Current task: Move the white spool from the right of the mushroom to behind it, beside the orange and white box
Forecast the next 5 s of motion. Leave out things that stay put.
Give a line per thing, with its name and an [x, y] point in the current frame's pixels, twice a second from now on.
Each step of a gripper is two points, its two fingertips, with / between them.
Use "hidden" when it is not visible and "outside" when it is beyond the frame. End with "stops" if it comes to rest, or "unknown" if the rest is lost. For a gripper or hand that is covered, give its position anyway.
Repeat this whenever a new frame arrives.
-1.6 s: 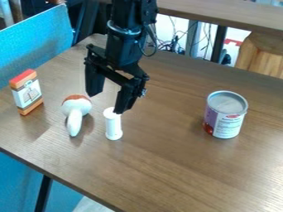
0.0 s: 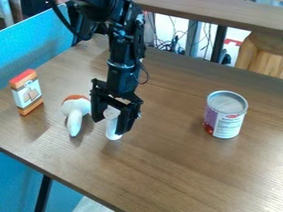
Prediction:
white spool: [113, 124] [111, 103] [96, 73] [77, 58] [70, 62] [63, 67] [62, 69] [62, 71] stops
black robot gripper: [100, 120]/[120, 132] [99, 101]/[116, 110] [84, 74]/[100, 79] [67, 60]/[82, 63] [60, 64]/[75, 66] [54, 69]/[68, 69] [49, 63]/[67, 64] [45, 54]/[66, 56] [50, 55]/[74, 59] [67, 68]/[92, 77] [68, 76]/[94, 88]

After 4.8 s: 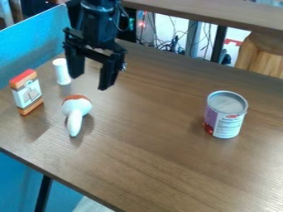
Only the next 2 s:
black robot gripper: [77, 76]/[103, 89] [54, 76]/[82, 88] [49, 76]/[77, 88] stops

